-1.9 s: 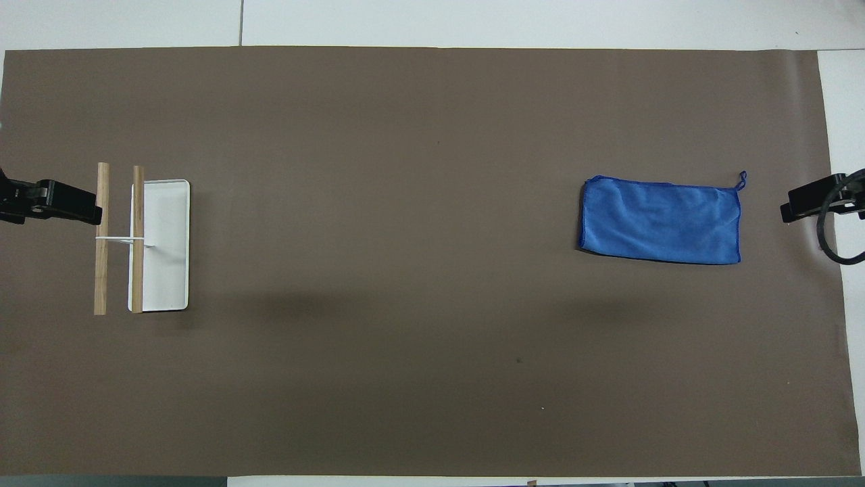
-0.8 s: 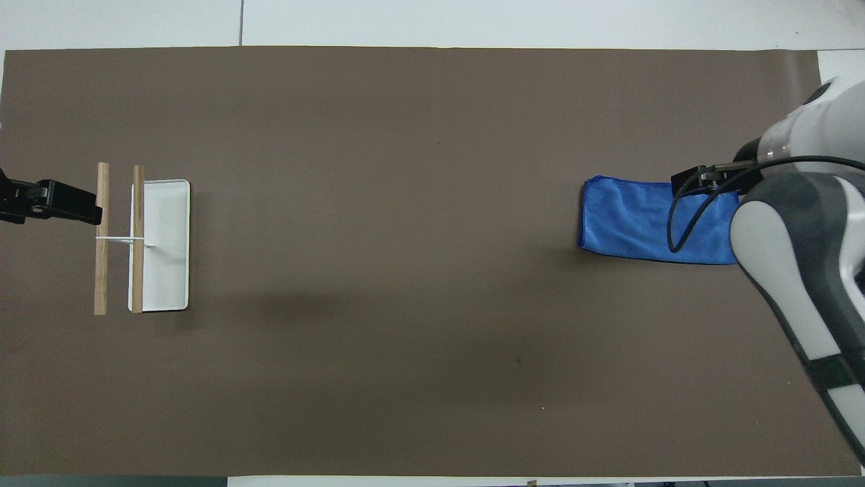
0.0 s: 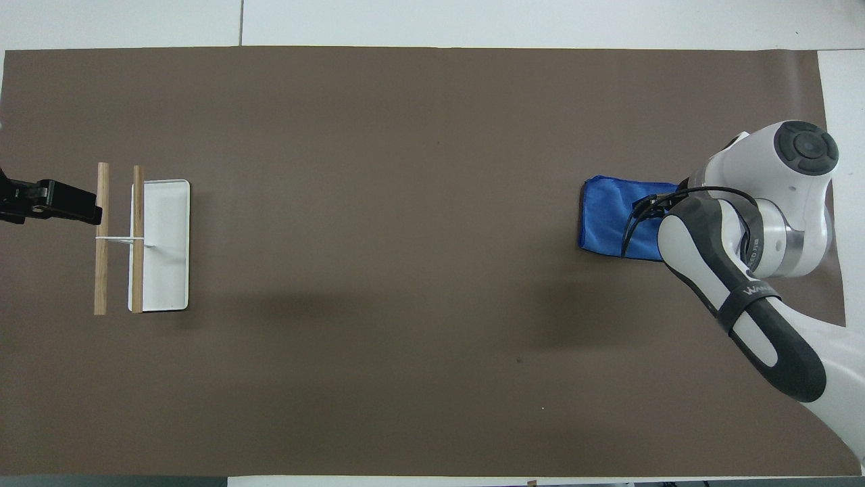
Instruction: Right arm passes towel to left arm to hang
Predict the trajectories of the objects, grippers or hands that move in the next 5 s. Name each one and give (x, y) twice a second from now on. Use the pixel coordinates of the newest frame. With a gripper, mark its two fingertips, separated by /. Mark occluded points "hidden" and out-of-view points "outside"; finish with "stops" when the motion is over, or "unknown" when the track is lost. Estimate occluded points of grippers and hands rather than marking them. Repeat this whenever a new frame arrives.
blue towel: (661, 221) (661, 221) (664, 221) (662, 218) (642, 196) (539, 187) (441, 206) (354, 216) (314, 225) stops
robot's left gripper: (94, 215)/(22, 215) (94, 215)/(22, 215) (94, 215)/(22, 215) (94, 215)/(22, 215) (94, 215)/(22, 215) (94, 215)/(22, 215) (94, 215)/(22, 215) (108, 218)/(36, 216) (208, 196)/(153, 227) (290, 174)/(259, 225) (311, 161)/(293, 217)
robot's right gripper: (688, 215)/(640, 216) (680, 221)/(634, 222) (672, 221)/(650, 222) (664, 222)/(661, 222) (662, 189)/(659, 189) (557, 183)/(554, 182) (454, 192)/(451, 190) (368, 191)/(366, 187) (328, 203)/(327, 199) stops

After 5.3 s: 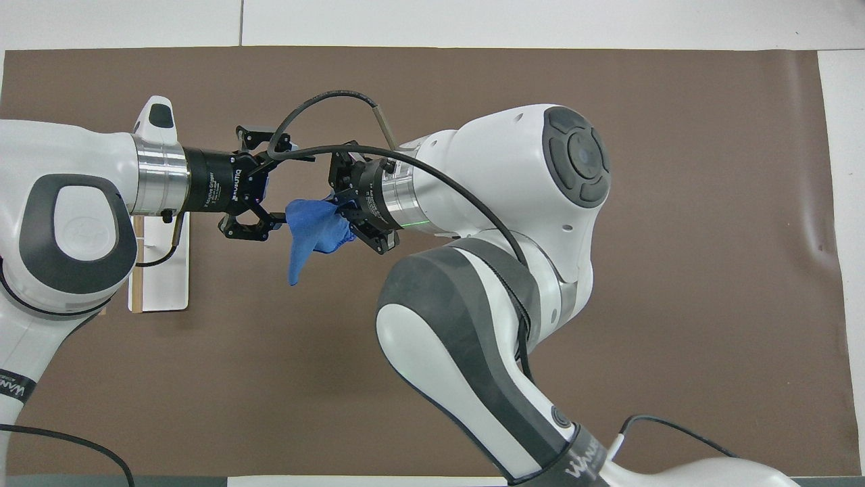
blue towel: (318, 231) (319, 230) (318, 224) (300, 207) (272, 181) (251, 203) (168, 200) (121, 207) (105, 211) (108, 214) (111, 216)
robot's left gripper: (310, 158)/(297, 214) (318, 165)/(309, 211) (315, 184)/(315, 185) (306, 169)/(306, 170) (268, 158)/(267, 159) (199, 152)/(199, 153) (111, 169)/(112, 170) (17, 185)/(17, 186) outside (5, 209)/(6, 210) (6, 218)/(9, 223)
robot's right gripper: (332, 207)/(330, 203) (334, 208)/(332, 204) (335, 208)/(334, 204) (340, 211)/(334, 197) (444, 195)/(397, 154) (607, 163)/(547, 154) (759, 173)/(690, 165) outside/(788, 208) (847, 215)/(771, 216) (858, 221)/(781, 222) outside/(793, 221)

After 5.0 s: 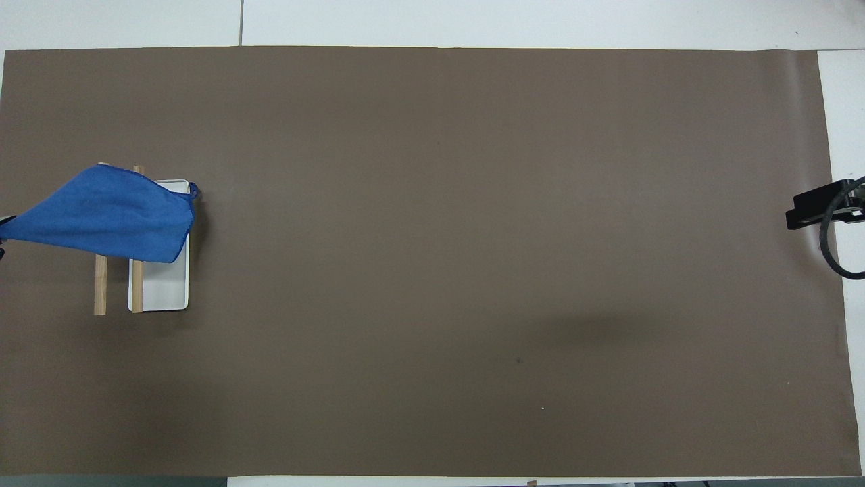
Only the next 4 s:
blue towel: (111, 216) (135, 215) stops
robot's left gripper: (6, 218)/(9, 223) outside/(4, 241) (66, 160)/(43, 209) (134, 183)/(79, 207) (92, 186)/(23, 201) (114, 211)/(43, 220) (109, 212)/(37, 220) (97, 218)/(24, 225) (96, 219)/(22, 225)

